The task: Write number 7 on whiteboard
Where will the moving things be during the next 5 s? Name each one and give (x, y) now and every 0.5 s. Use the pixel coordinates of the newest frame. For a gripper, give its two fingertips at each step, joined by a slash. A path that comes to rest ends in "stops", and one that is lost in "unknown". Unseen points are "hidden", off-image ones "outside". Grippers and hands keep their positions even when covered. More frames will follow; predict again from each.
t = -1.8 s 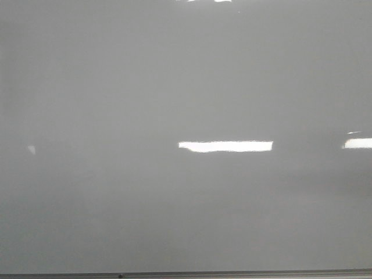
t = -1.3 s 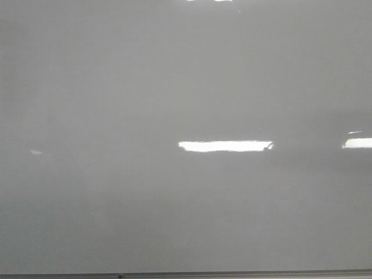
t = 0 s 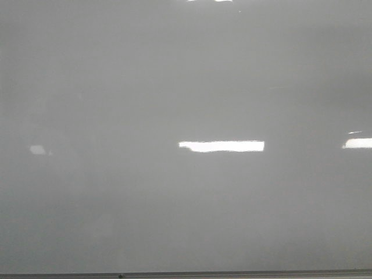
whiteboard marker with red attachment: hidden hidden hidden hidden hidden hidden hidden (128, 60) (167, 68) (177, 67) (183, 62)
left gripper: outside outside outside (2, 79)/(1, 47) outside outside outside (95, 111)/(102, 96) (121, 129)/(132, 112) (132, 130)/(143, 114) (138, 127)/(150, 110)
right gripper: outside outside outside outside outside outside outside outside (355, 69)/(324, 42) (279, 58)/(249, 38) (246, 52)/(215, 35)

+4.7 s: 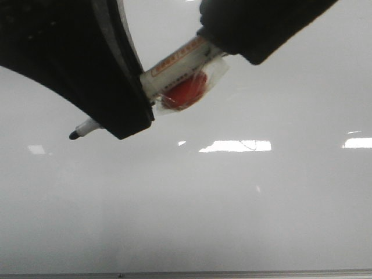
whiteboard marker with red attachment: (180, 65) (185, 61) (221, 39) (257, 18) (282, 3) (249, 22) (256, 30) (273, 63) (274, 80) (281, 25) (272, 2)
left gripper: (135, 130)/(146, 113) (141, 125)/(152, 108) outside outside outside (7, 20)/(1, 16) (7, 20)/(1, 16) (8, 20)/(2, 17) (62, 19)/(50, 18) (187, 34)/(171, 37) (246, 80)/(230, 49)
right gripper: (244, 52)/(214, 36) (247, 52)/(216, 34) outside outside outside (259, 17)/(266, 19) (269, 23)/(277, 25) (289, 55)/(298, 55) (287, 91)/(296, 91) outside outside

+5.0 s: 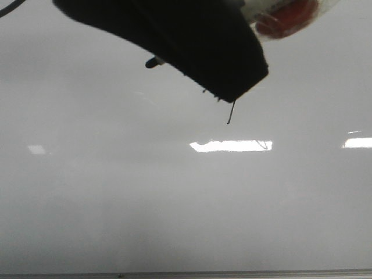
whiteboard marker with red attachment: (271, 1) (265, 0) (237, 3) hidden hidden hidden hidden hidden hidden hidden hidden
left gripper: (249, 84)/(233, 49) (248, 64)/(226, 63) (215, 65)/(198, 64) outside outside outside outside outside outside outside outside

